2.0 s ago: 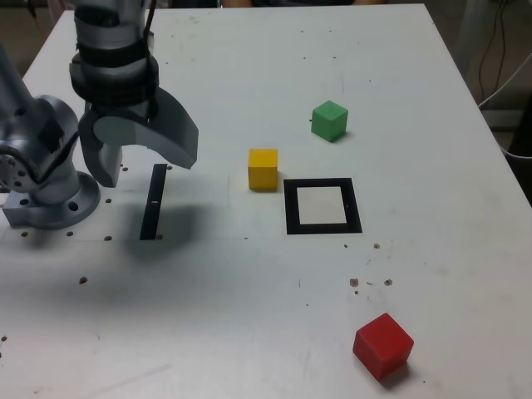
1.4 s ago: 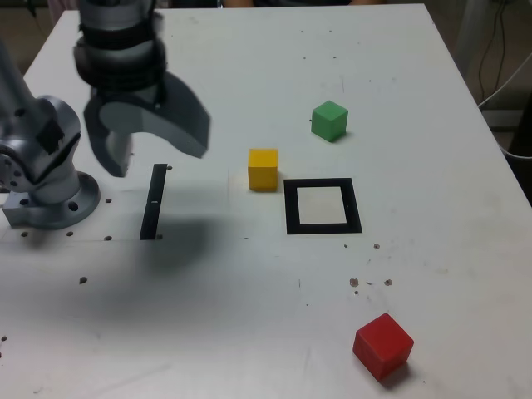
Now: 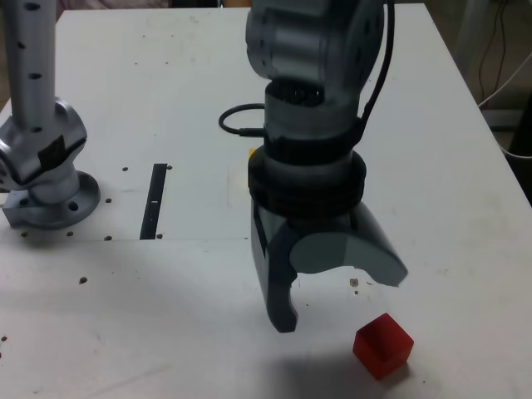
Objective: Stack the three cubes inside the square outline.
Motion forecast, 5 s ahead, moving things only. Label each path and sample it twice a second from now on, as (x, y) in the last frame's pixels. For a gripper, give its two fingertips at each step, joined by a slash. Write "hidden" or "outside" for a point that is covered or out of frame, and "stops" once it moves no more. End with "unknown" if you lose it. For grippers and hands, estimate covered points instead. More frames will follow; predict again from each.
red cube: (383, 346) (383, 346) (383, 346) (383, 346) (383, 347) (375, 326) (363, 288) (293, 152) (299, 175) (310, 190) (321, 203)
gripper: (386, 297)/(288, 309) (424, 312)/(332, 332) (416, 327)/(329, 346) (429, 345)/(351, 364) (399, 358)/(359, 369) (392, 368)/(363, 377) (373, 312)/(347, 316) (301, 174)/(279, 173) (310, 198)/(288, 195) (325, 221)/(303, 219) (331, 221)/(310, 220)

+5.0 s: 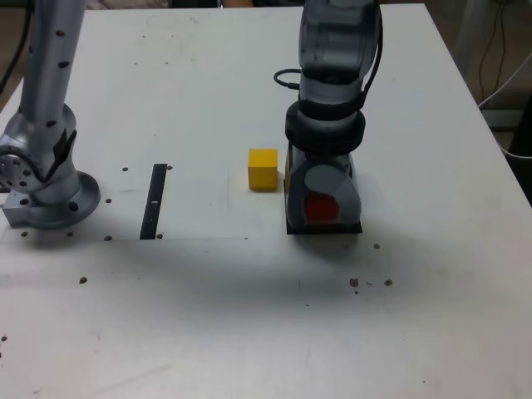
yellow cube: (263, 170) (263, 170) (263, 170) (263, 170) (263, 170) (263, 170) (261, 170) (251, 172) (270, 156) (289, 141) (306, 154)
gripper: (330, 220)/(309, 219) (362, 221)/(309, 218) (359, 206)/(287, 201) (323, 151)/(246, 143) (300, 167)/(230, 157) (297, 180)/(234, 173) (271, 172)/(235, 169) (261, 181)/(234, 179) (261, 176)/(245, 175) (290, 135)/(272, 134) (312, 164)/(294, 163)

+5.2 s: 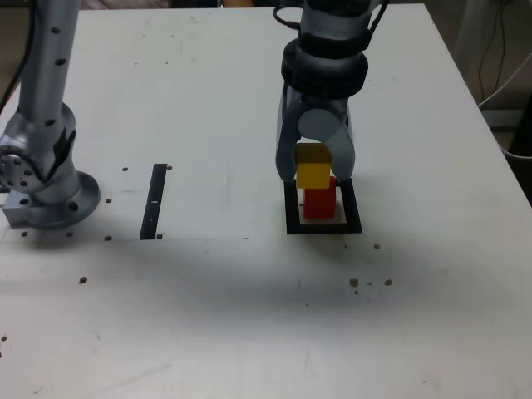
gripper: (316, 173)/(299, 171) (314, 177)/(296, 175) (318, 179)/(300, 177) (336, 182)/(301, 178) (368, 182)/(298, 172) (366, 156)/(291, 150) (336, 105)/(264, 107) (335, 101)/(279, 115) (360, 104)/(310, 123) (349, 117)/(305, 132) (353, 126)/(317, 138)

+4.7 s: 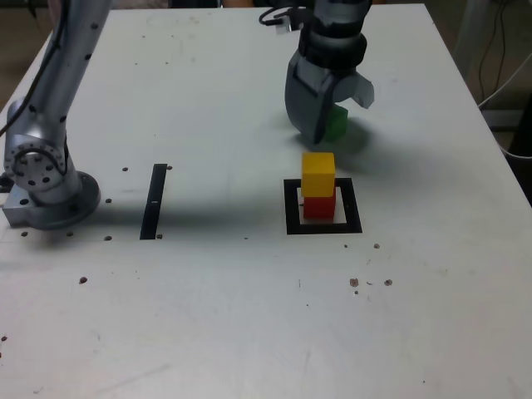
green cube: (329, 121) (330, 121) (330, 121) (331, 121) (344, 96) (331, 116) (320, 122) (312, 134) (314, 148) (318, 151) (321, 153)
gripper: (353, 118)/(310, 133) (346, 127)/(319, 137) (333, 131)/(321, 135) (329, 131)/(318, 134) (345, 109)/(330, 109) (334, 130)/(317, 127) (317, 136)/(298, 133) (317, 152)/(298, 151) (320, 162)/(302, 161) (349, 168)/(303, 165) (377, 152)/(298, 151)

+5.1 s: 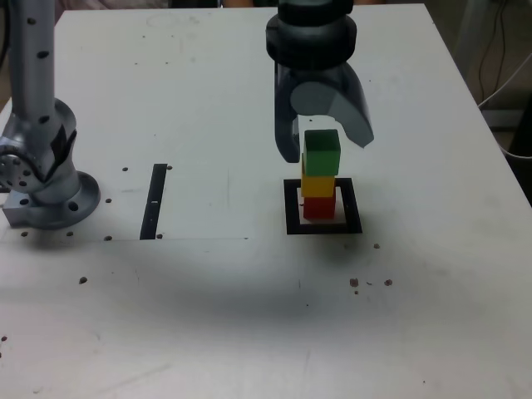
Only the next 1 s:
gripper: (378, 149)/(298, 148) (337, 94)/(250, 105) (214, 161)/(134, 142)

